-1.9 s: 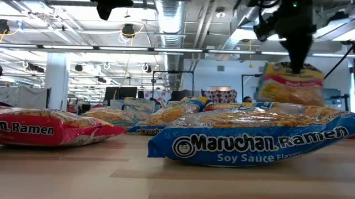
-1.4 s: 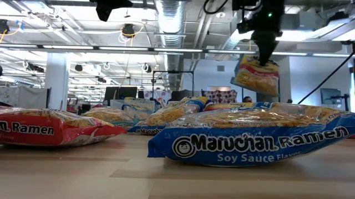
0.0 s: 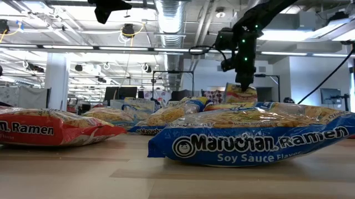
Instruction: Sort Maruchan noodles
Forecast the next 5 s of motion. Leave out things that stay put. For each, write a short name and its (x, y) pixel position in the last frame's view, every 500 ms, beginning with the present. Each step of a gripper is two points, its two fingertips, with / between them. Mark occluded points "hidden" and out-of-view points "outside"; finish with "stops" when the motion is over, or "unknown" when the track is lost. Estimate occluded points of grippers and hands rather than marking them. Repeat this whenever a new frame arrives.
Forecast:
yellow ramen packet with light blue edges: (241, 97) (245, 97) (245, 103) (244, 108) stops
robot's left gripper: (132, 6)/outside (132, 6)/outside (132, 6)/outside (132, 6)/outside (132, 6)/outside (132, 6)/outside (139, 13)/(139, 5) (142, 7)/outside outside outside (132, 1)/outside
robot's right gripper: (244, 90)/(244, 90) (248, 90)/(248, 90) (248, 97)/(248, 97) (248, 99)/(247, 95) (245, 86)/(245, 82) (238, 69)/(240, 67) (234, 51)/(237, 50) (239, 39)/(241, 43) (241, 61)/(241, 67) (244, 87)/(242, 93) (236, 87)/(235, 95)

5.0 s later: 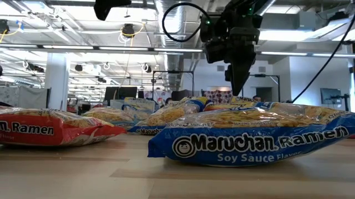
red beef ramen packet: (232, 115) (232, 115) (233, 116) (233, 116) (235, 116) (229, 99) (215, 84) (199, 76) (192, 78) (193, 86) (193, 93)
robot's left gripper: (132, 1)/outside (131, 2)/outside (131, 4)/outside (131, 4)/outside (131, 4)/outside (131, 4)/outside (131, 5)/outside (131, 4)/outside (131, 4)/outside (129, 9)/outside (129, 10)/outside
robot's right gripper: (236, 87)/(235, 95) (231, 89)/(230, 97) (236, 111)/(235, 117) (236, 116)/(236, 118) (241, 113)/(241, 113) (232, 90)/(232, 90) (222, 73)/(222, 73) (203, 67)/(203, 67) (193, 70)/(193, 70) (196, 84)/(196, 84) (198, 85)/(198, 85)

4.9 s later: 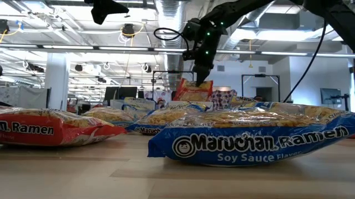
red beef ramen packet: (194, 92) (193, 96) (192, 100) (192, 103) (192, 105) stops
robot's left gripper: (129, 10)/outside (129, 10)/outside (129, 10)/outside (129, 10)/outside (129, 10)/outside (129, 10)/outside (128, 14)/(129, 3) (127, 17)/(127, 6) (125, 22)/(128, 13) (125, 23)/(128, 14) (115, 33)/(118, 21)
robot's right gripper: (199, 85)/(199, 85) (198, 85)/(198, 85) (198, 95)/(198, 95) (195, 97)/(195, 97) (192, 97)/(194, 95) (200, 86)/(202, 85) (217, 69)/(218, 70) (240, 52)/(241, 54) (264, 68)/(266, 70) (261, 75)/(263, 78) (260, 71)/(259, 75)

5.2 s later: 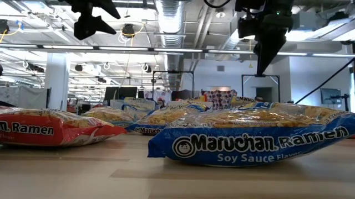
red beef ramen packet: (53, 127) (53, 127) (53, 127) (53, 127) (53, 127) (53, 127) (53, 127) (56, 124) (70, 116) (128, 88) (160, 72)
robot's left gripper: (117, 33)/(120, 19) (116, 41)/(118, 24) (110, 55)/(106, 39) (97, 78)/(90, 63) (82, 106)/(73, 93) (70, 127)/(59, 117) (71, 127)/(64, 119) (72, 123)/(72, 123) (97, 109)/(97, 109) (145, 75)/(145, 75) (171, 55)/(171, 55)
robot's right gripper: (260, 70)/(258, 74) (256, 68)/(254, 73) (252, 67)/(251, 72) (252, 67)/(250, 72) (251, 67)/(250, 72) (250, 67)/(250, 71) (250, 67)/(250, 71) (248, 66)/(247, 71) (244, 64)/(244, 69) (244, 51)/(242, 61) (219, 40)/(219, 52)

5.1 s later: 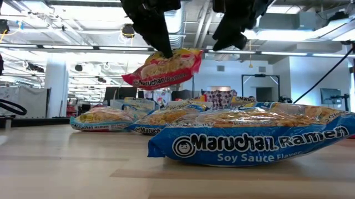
red beef ramen packet: (164, 70) (165, 70) (169, 70) (176, 66) (183, 61) (190, 56) (190, 57) (190, 60) (190, 65) (186, 82) (191, 91)
robot's left gripper: (171, 55)/(171, 55) (173, 56)/(173, 56) (174, 56)/(174, 56) (187, 46)/(187, 46) (191, 41)/(191, 41) (195, 38)/(195, 38) (196, 38)/(197, 37) (184, 18)/(186, 16) outside outside outside
robot's right gripper: (214, 40)/(214, 51) (200, 35)/(202, 46) (197, 33)/(199, 45) (199, 34)/(202, 49) (202, 35)/(205, 51) (202, 40)/(205, 48) (203, 43)/(204, 45) (203, 48)/(203, 50) (201, 52)/(201, 53) (194, 73)/(195, 73) (198, 81)/(199, 81)

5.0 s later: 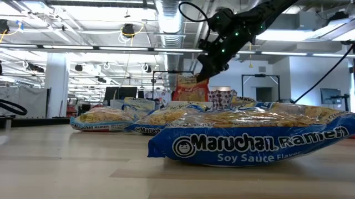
red beef ramen packet: (191, 90) (192, 98) (192, 102) (193, 104) (195, 106) stops
robot's left gripper: outside outside outside outside outside outside outside outside outside outside (123, 1)/outside
robot's right gripper: (198, 80)/(199, 80) (197, 91)/(198, 91) (198, 96)/(199, 96) (198, 96)/(201, 95) (201, 95)/(205, 93) (206, 80)/(210, 79) (230, 74)/(232, 75) (243, 46)/(244, 51) (260, 20)/(260, 26) (275, 38)/(275, 45) (275, 55)/(277, 62)

